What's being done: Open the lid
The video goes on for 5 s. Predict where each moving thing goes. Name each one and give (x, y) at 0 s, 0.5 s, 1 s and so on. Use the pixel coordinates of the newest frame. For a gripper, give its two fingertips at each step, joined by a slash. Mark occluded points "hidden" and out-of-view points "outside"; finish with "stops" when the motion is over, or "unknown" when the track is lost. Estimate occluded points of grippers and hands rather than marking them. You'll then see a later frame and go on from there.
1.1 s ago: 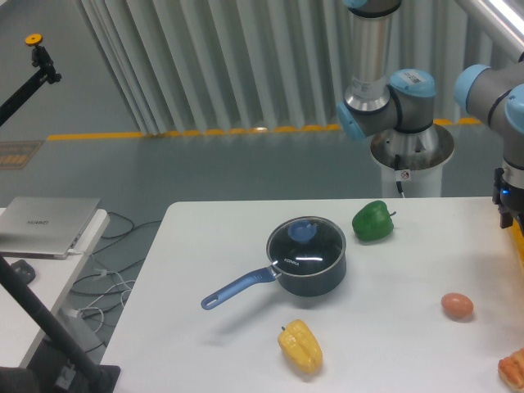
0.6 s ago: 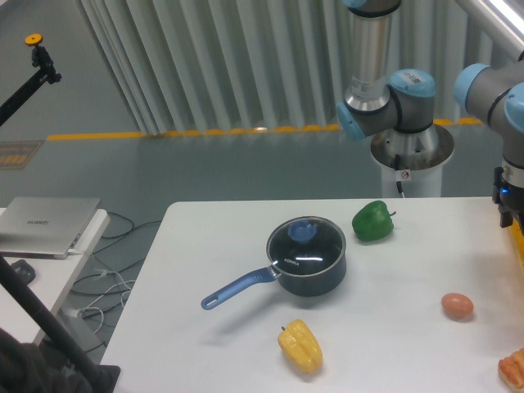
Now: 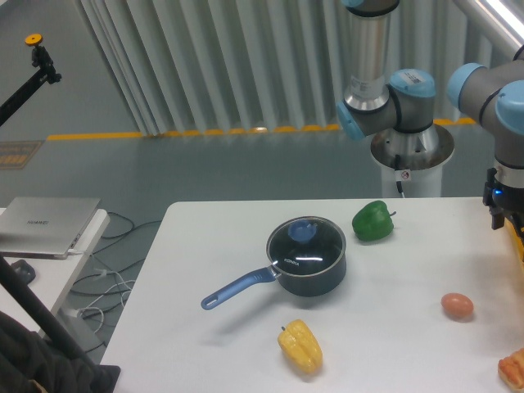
black two-finger gripper: (497, 228)/(522, 260) (460, 227)/(499, 254) (411, 217)/(452, 239) (365, 211)/(405, 230) (322, 209)/(360, 226) (287, 207)/(322, 224) (287, 209)/(322, 225) (285, 212)/(322, 227) (284, 221)/(323, 233) (286, 227)/(324, 238) (287, 230)/(324, 241)

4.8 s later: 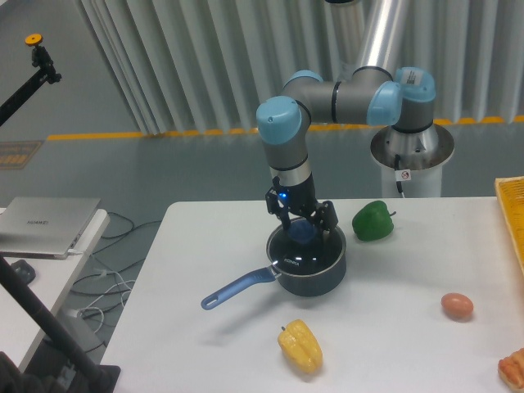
glass lid with blue knob: (306, 246) (306, 246) (306, 246) (307, 246) (306, 245) (304, 244) (303, 242) (317, 234) (347, 225) (407, 217) (454, 221)
black two-finger gripper: (287, 229)/(324, 240) (287, 232)/(324, 242) (285, 235)/(323, 246) (287, 236)/(318, 246) (288, 234)/(314, 244) (286, 232)/(312, 242) (285, 229)/(311, 239) (299, 221)/(325, 230) (329, 207)/(355, 218) (389, 201)/(415, 211) (437, 204)/(463, 217)

